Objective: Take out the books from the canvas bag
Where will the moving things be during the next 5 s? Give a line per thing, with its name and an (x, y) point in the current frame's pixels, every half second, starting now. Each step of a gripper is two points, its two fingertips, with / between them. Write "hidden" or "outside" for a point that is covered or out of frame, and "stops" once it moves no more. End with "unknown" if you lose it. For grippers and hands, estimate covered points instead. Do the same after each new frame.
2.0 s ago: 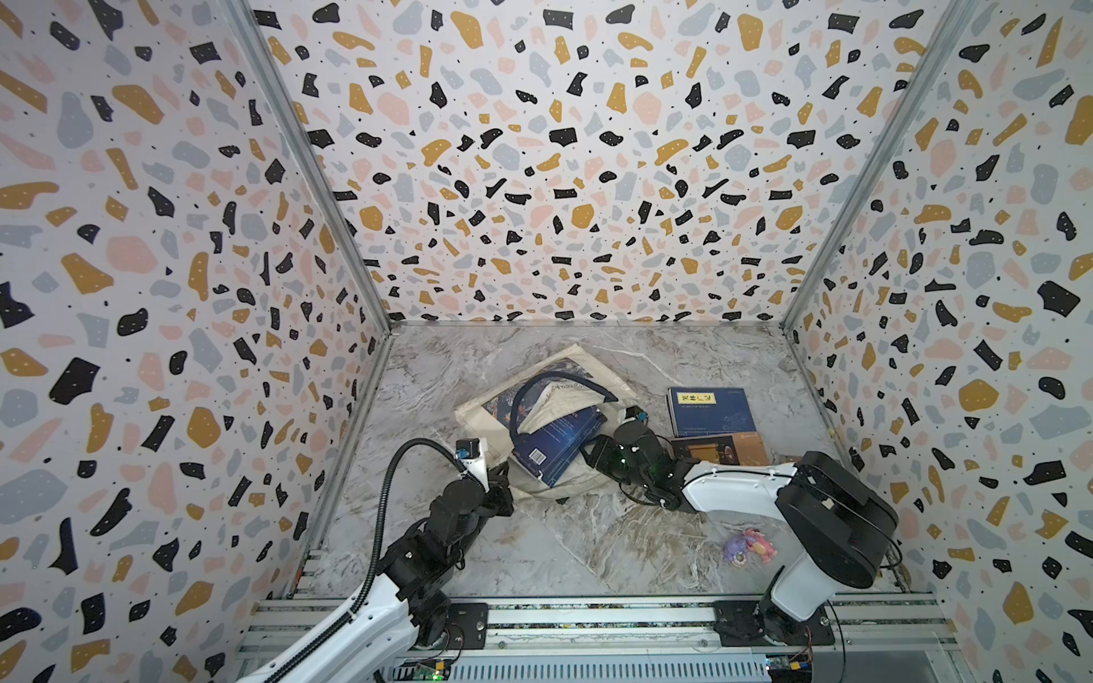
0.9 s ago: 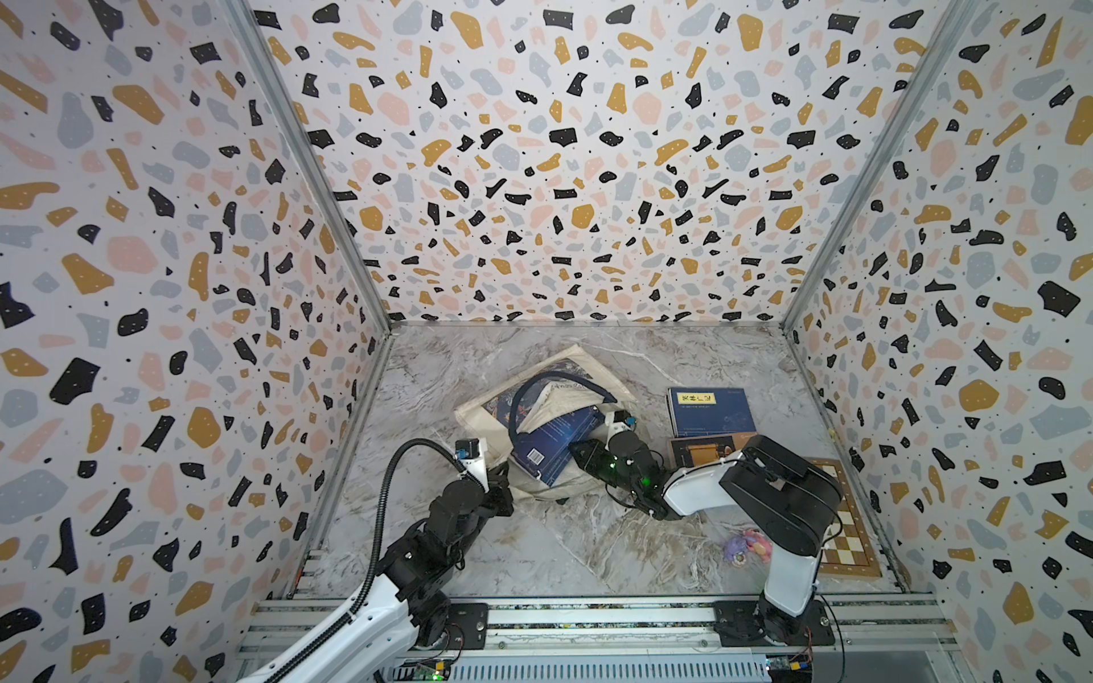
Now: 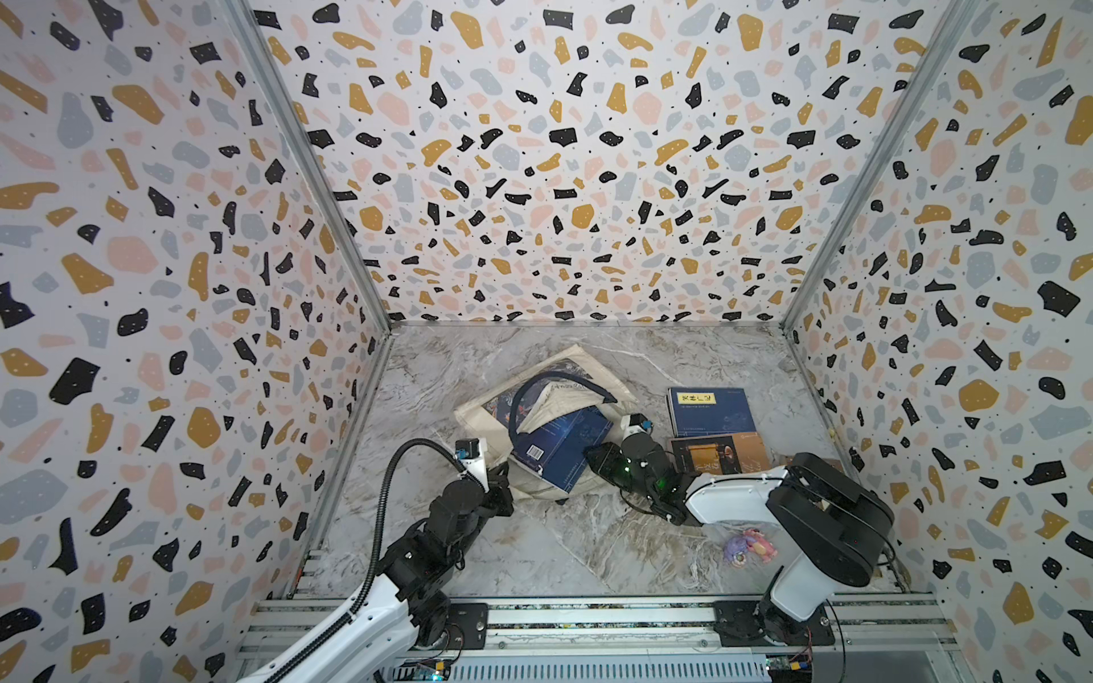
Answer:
blue book with yellow label: (567, 446) (567, 446) (583, 447) (623, 428) (671, 403) (740, 379) (727, 400) (718, 408) stops
robot's right gripper: (582, 452)/(588, 456) (574, 450)/(581, 454) (592, 451)/(594, 453) (619, 445)/(621, 445) (679, 422)/(681, 422) (740, 399)/(742, 401) (734, 409)/(734, 412) (725, 424)/(725, 427) (720, 418)/(720, 421) (717, 411)/(717, 431) (717, 405)/(718, 433)

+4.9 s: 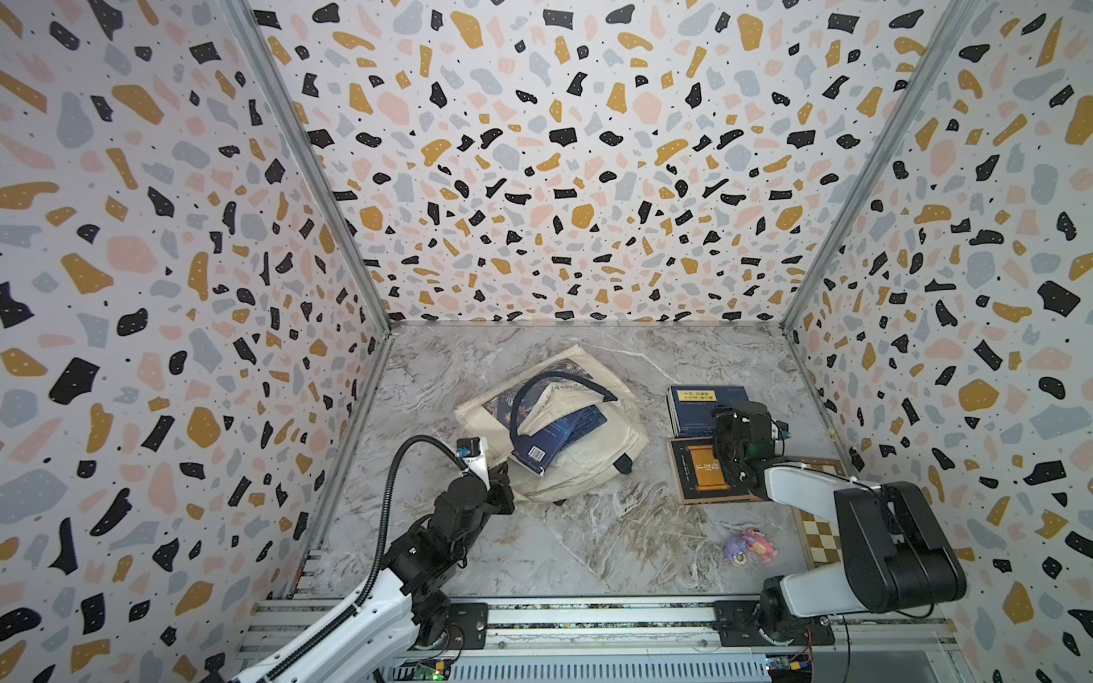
navy book with white barcode: (548, 434) (548, 434) (548, 434) (548, 434) (548, 434) (545, 429) (541, 424) (537, 426) (543, 438) (566, 446) (625, 435)
robot's right gripper: (717, 407)/(717, 433) (691, 416)/(700, 445) (622, 452)/(639, 467) (566, 444)/(587, 454) (552, 439)/(569, 447) (549, 432)/(558, 436) (533, 413)/(540, 415) (529, 415)/(531, 415) (544, 431)/(546, 431) (567, 455)/(569, 453) (640, 432)/(642, 430)

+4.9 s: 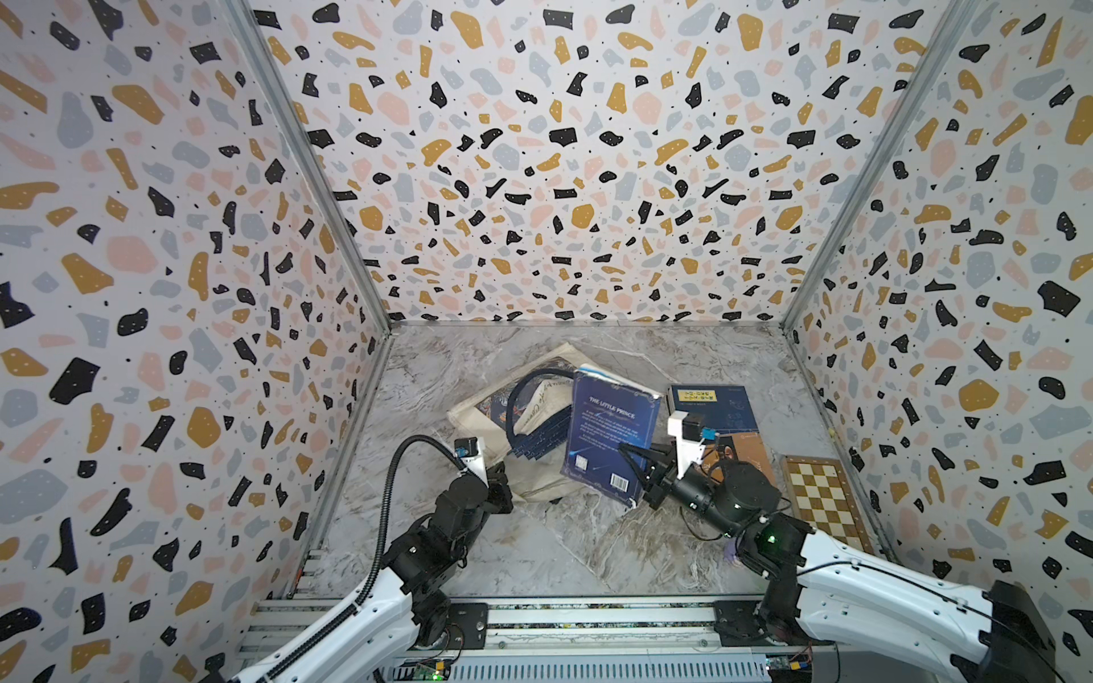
navy book with white barcode: (610, 435) (688, 433) (733, 438) (731, 454) (728, 463) stops
robot's right gripper: (620, 445)/(622, 443) (721, 418)/(723, 420) (733, 458)/(734, 461) (732, 478)/(732, 482) (730, 471)/(730, 475) (726, 471)/(727, 486) (725, 461)/(729, 497) (723, 451)/(729, 491) (654, 452)/(670, 479) (573, 457)/(595, 471) (543, 444)/(565, 454)

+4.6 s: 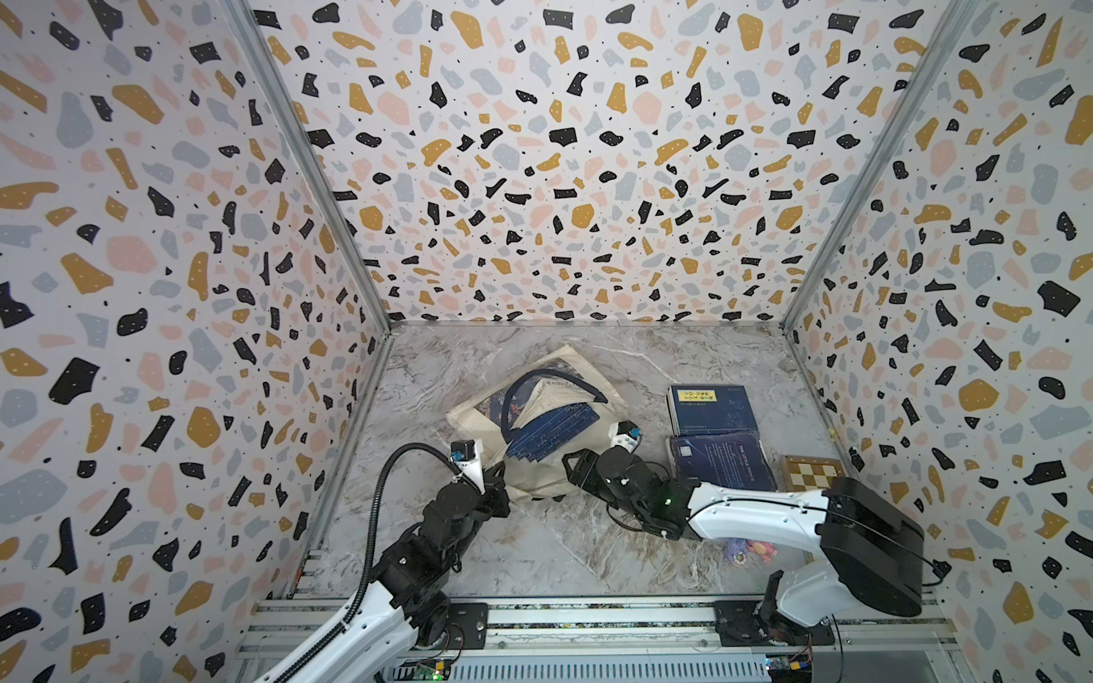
cream canvas bag with navy handles: (545, 425) (541, 426) (538, 427) (533, 428) (530, 429) (529, 429) (528, 430) stops
robot's left gripper: (504, 465)/(504, 465) (504, 467)/(505, 467) (503, 472)/(503, 472) (503, 481)/(503, 481) (502, 482)/(502, 482) (503, 483)/(503, 483) stops
robot's right gripper: (565, 458)/(587, 470) (543, 441)/(565, 451) (540, 426)/(560, 434) (530, 424)/(544, 429) (524, 424)/(538, 429) (523, 423)/(534, 427) (529, 429)/(542, 436) (518, 418)/(530, 424) (514, 418)/(525, 421) (529, 411)/(541, 415) (523, 407)/(534, 410)

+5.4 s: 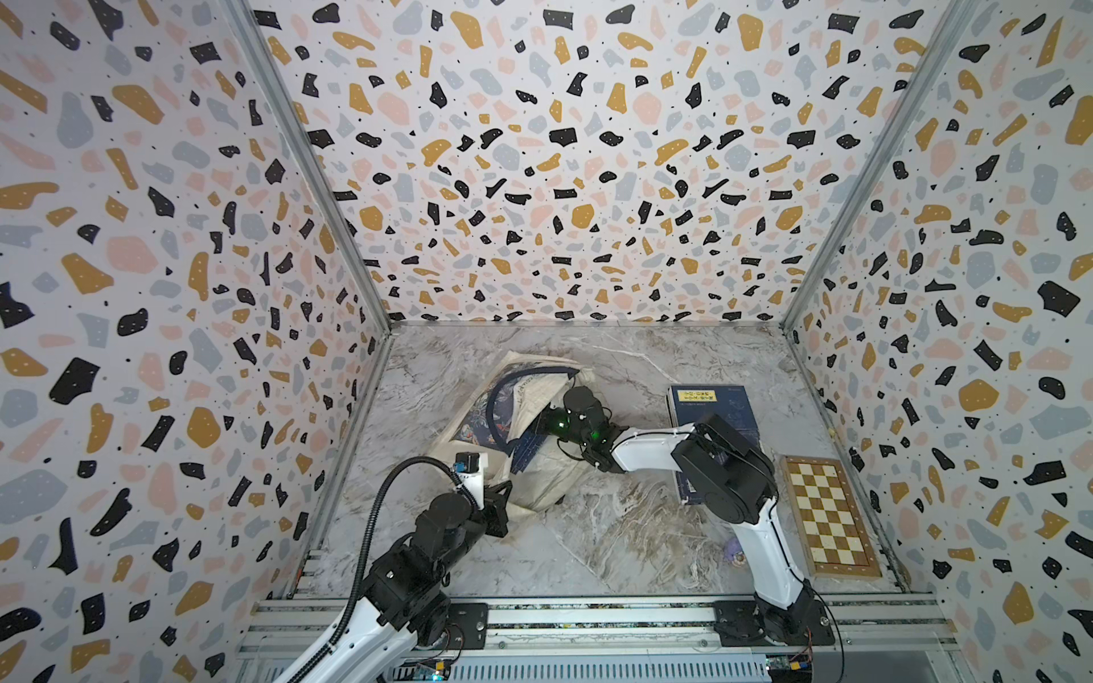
robot's left gripper: (512, 485)/(512, 485) (513, 486)/(513, 486) (515, 485)/(515, 485) (516, 486)/(516, 486) (516, 486)/(517, 486) (517, 486)/(517, 486) (517, 486)/(517, 486) (514, 487)/(515, 487) (487, 476)/(524, 476) (476, 446)/(520, 443) (451, 468)/(501, 462)
robot's right gripper: (509, 407)/(519, 408) (533, 406)/(545, 410) (526, 400)/(538, 404) (519, 402)/(531, 403) (516, 407)/(523, 408) (508, 418)/(515, 418) (503, 424)/(510, 424) (529, 413)/(530, 413) (570, 420)/(591, 417) (601, 429)/(629, 428) (610, 430)/(643, 428)

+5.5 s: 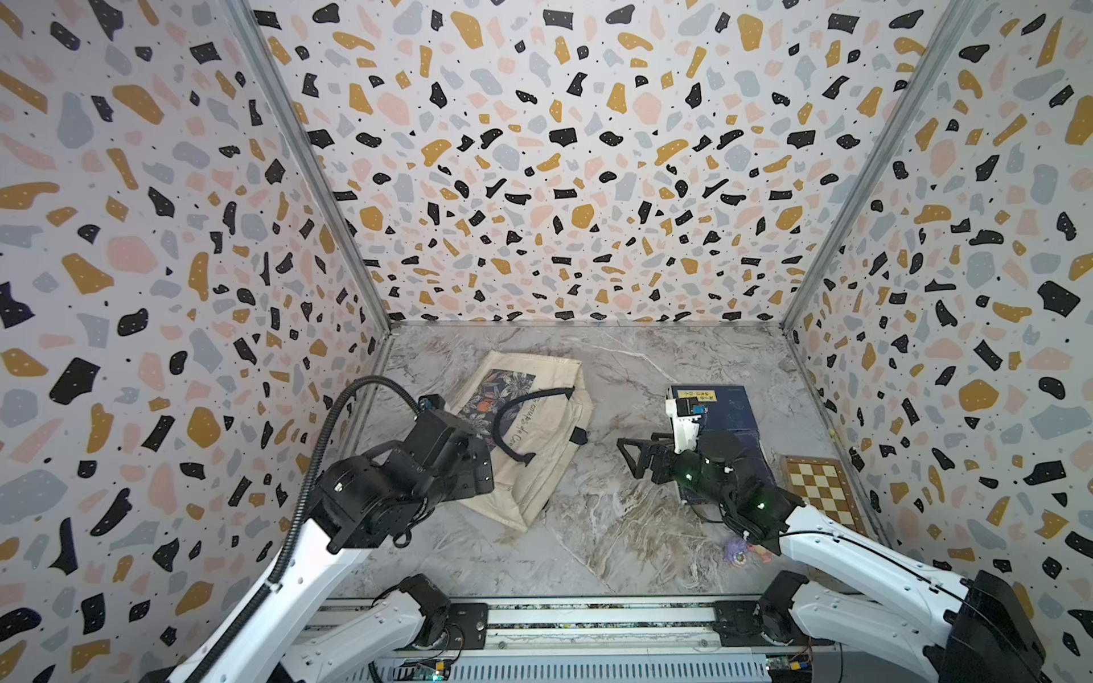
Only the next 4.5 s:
cream canvas bag with navy handles: (511, 437) (511, 437) (511, 437) (511, 437) (519, 445) (529, 460) (529, 468) (532, 472) (535, 476) (537, 481)
robot's left gripper: (434, 470)/(489, 461) (506, 435)/(553, 450) (526, 427)/(559, 453) (527, 429)/(527, 429) (525, 400)/(525, 400) (543, 400)/(543, 400) (548, 412)/(548, 412) (548, 413)/(548, 413) (547, 412)/(547, 412) (542, 422)/(542, 422)
robot's right gripper: (619, 442)/(651, 437) (634, 436)/(664, 435) (640, 434)/(669, 434) (644, 433)/(671, 434) (625, 449)/(648, 448) (575, 476)/(599, 480) (532, 473)/(557, 482) (528, 490)/(552, 500) (520, 518)/(549, 524) (508, 487)/(535, 495)

